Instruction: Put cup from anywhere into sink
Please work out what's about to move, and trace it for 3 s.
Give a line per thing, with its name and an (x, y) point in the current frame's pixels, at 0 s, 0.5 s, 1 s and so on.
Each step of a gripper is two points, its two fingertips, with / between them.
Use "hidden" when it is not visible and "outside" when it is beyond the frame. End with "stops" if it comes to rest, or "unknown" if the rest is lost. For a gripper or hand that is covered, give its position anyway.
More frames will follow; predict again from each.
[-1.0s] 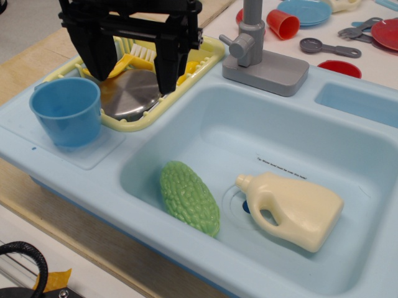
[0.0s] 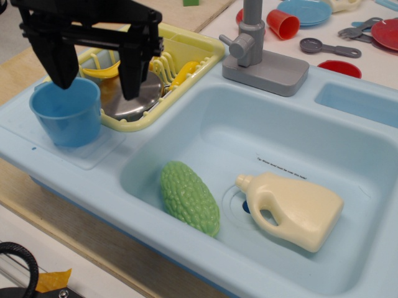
blue plastic cup: (67, 111) (67, 111) (67, 111) (74, 101) (108, 88) (184, 119) (259, 150)
cream detergent bottle: (294, 209) (294, 209) (294, 209) (294, 209) (294, 209) (293, 213) (293, 217)
black robot gripper: (65, 88)/(131, 99) (62, 111)/(119, 119) (68, 129)/(112, 138) (90, 118)/(116, 125) (132, 104)/(148, 110) (188, 110)/(215, 115) (245, 116)/(282, 120)

